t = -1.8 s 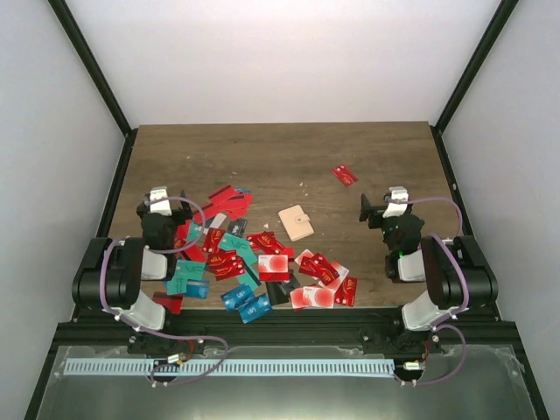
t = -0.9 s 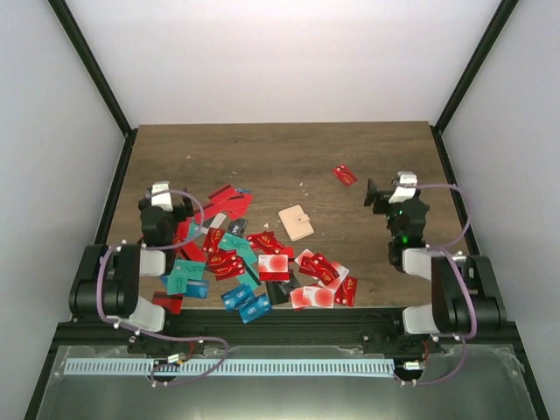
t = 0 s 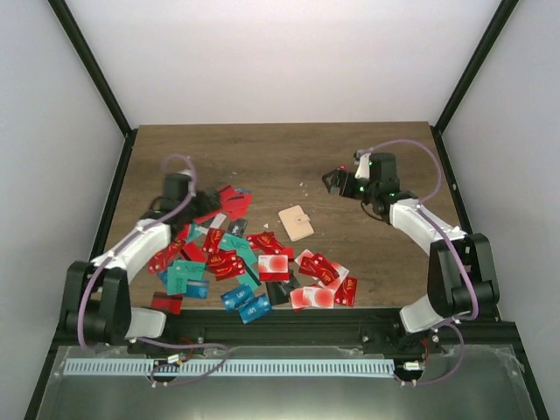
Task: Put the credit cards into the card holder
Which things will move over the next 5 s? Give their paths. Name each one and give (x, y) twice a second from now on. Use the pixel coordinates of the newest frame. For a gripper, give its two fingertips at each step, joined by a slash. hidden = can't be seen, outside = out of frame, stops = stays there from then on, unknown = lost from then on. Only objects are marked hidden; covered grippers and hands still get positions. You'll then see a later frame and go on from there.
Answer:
beige card holder: (296, 222) (296, 222) (297, 223) (296, 222) (292, 211) (287, 194) (281, 192) (279, 192) (262, 182) (247, 182) (266, 205)
robot's left gripper: (193, 205)/(220, 195) (260, 219)/(278, 214) (279, 220)/(287, 217) (285, 219)/(287, 218) (267, 203)/(283, 201) (252, 203)/(263, 200) (269, 200)/(267, 198) (272, 199)/(272, 199) (260, 181)/(260, 181) (240, 185)/(243, 185) (241, 188)/(241, 188)
robot's right gripper: (324, 177)/(347, 182) (309, 214)/(322, 218) (306, 218)/(314, 221) (309, 221)/(309, 221) (303, 210)/(303, 210) (301, 193)/(301, 193) (296, 192)/(296, 192) (295, 192)/(295, 192) (295, 185)/(304, 183) (281, 186)/(297, 178) (258, 181)/(277, 176)

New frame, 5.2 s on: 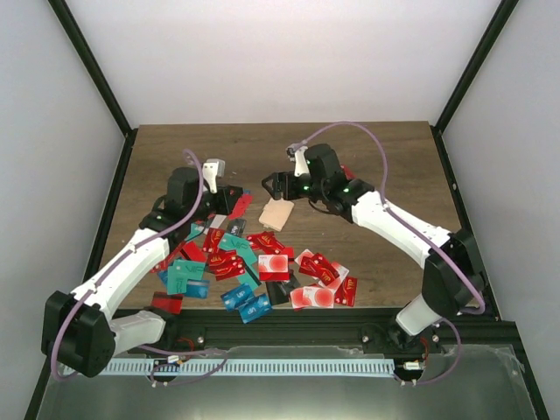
beige card holder: (276, 213) (276, 213) (279, 213) (282, 213) (288, 192) (295, 186) (299, 189) (302, 194) (303, 194) (300, 192) (300, 187)
robot's left gripper: (239, 190)/(242, 190) (252, 201)/(267, 201) (258, 209)/(274, 210) (273, 209)/(274, 209) (278, 189)/(279, 190) (283, 185)/(283, 186) (286, 194)/(286, 195) (287, 194)/(288, 195) (289, 194)/(290, 196) (282, 187)/(295, 214) (249, 175)/(278, 197)
robot's right gripper: (262, 183)/(284, 180) (287, 210)/(304, 214) (282, 210)/(293, 214) (288, 210)/(296, 213) (313, 192)/(326, 203) (322, 192)/(327, 216) (316, 180)/(315, 208) (307, 188)/(306, 196) (305, 187)/(304, 199) (302, 193)/(301, 195) (304, 182)/(305, 183)

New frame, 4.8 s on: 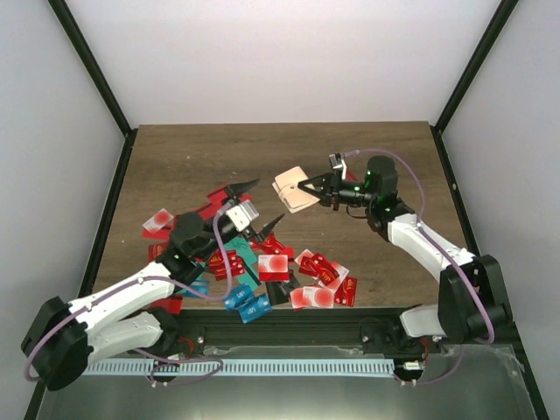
beige card holder: (296, 189) (307, 185) (314, 182) (312, 185) (312, 185) (311, 194) (311, 190) (309, 195) (308, 200) (306, 208) (300, 221)
robot's left gripper: (260, 181)/(284, 214) (269, 178)/(294, 189) (281, 190)/(307, 199) (283, 185)/(310, 194) (284, 183)/(309, 191) (255, 178)/(281, 180) (257, 193)/(286, 194) (277, 197)/(296, 196) (287, 201)/(292, 201) (287, 207)/(287, 207) (285, 216)/(285, 216)
robot's right gripper: (299, 185)/(299, 187) (314, 176)/(316, 176) (316, 180)/(318, 179) (313, 183)/(315, 182) (313, 184)/(314, 183) (312, 191)/(314, 191) (313, 187)/(314, 187) (312, 190)/(314, 190) (311, 190)/(313, 190) (309, 206)/(310, 206) (308, 221)/(316, 224)

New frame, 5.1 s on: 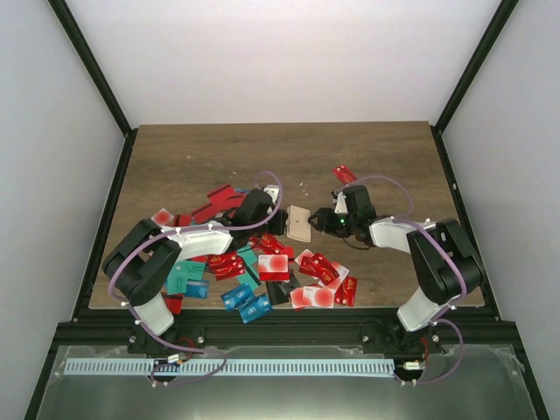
beige card holder: (298, 224) (299, 223) (299, 222) (300, 222) (296, 219) (294, 220) (289, 221) stops
robot's left gripper: (286, 215)/(287, 215) (289, 213)/(289, 213) (289, 213)/(290, 213) (290, 212)/(291, 212) (292, 206)/(292, 206) (273, 210)/(274, 211) (259, 215)/(260, 215) (252, 224)/(253, 224) (252, 221)/(260, 222) (237, 216)/(255, 217) (237, 258)/(254, 259)
robot's right gripper: (308, 220)/(320, 224) (297, 210)/(313, 211) (296, 218)/(310, 219) (298, 221)/(310, 221) (313, 222)/(319, 222) (301, 222)/(306, 222) (294, 220)/(298, 221) (280, 215)/(284, 215) (279, 216)/(283, 217) (281, 213)/(286, 214) (274, 256)/(282, 255)

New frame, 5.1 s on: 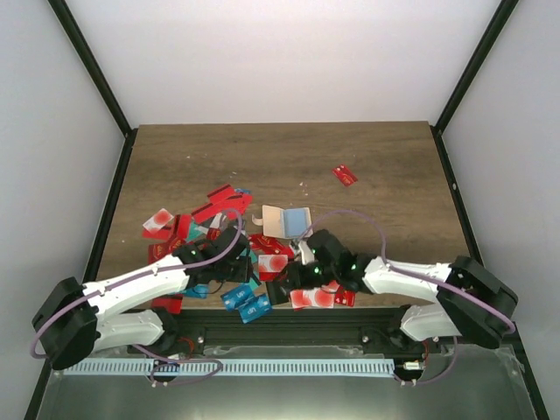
blue credit card: (255, 308) (255, 308) (255, 308) (255, 308) (255, 308) (256, 305) (274, 269) (283, 237) (286, 243) stops
robot's left gripper: (239, 269)/(252, 270) (240, 290)/(247, 290) (241, 294)/(246, 295) (243, 295)/(248, 295) (244, 295)/(248, 295) (243, 295)/(248, 295) (249, 253)/(263, 256) (263, 212)/(273, 220) (279, 228)/(281, 236) (280, 232)/(281, 238) (284, 237)/(284, 241)
robot's right gripper: (274, 281)/(282, 281) (270, 317)/(280, 319) (266, 313)/(275, 316) (263, 312)/(269, 315) (265, 310)/(268, 312) (267, 306)/(268, 306) (291, 264)/(291, 264) (295, 239)/(295, 239) (299, 245)/(299, 245) stops

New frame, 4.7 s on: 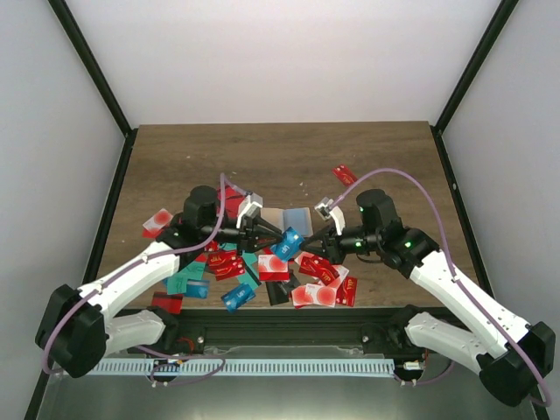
blue credit card: (288, 243) (289, 237) (288, 227) (282, 210) (279, 219) (280, 222) (282, 221) (284, 220) stops
robot's left gripper: (282, 234)/(283, 239) (285, 241)/(285, 242) (286, 221)/(286, 222) (279, 205)/(279, 205) (275, 214)/(276, 214) (278, 218)/(279, 218) (281, 217)/(281, 217) (282, 217)/(282, 217) stops
robot's right gripper: (301, 245)/(301, 245) (301, 246)/(301, 246) (303, 229)/(318, 223) (314, 208)/(329, 211) (308, 211)/(318, 214) (306, 217)/(315, 219) (306, 219)/(313, 221) stops

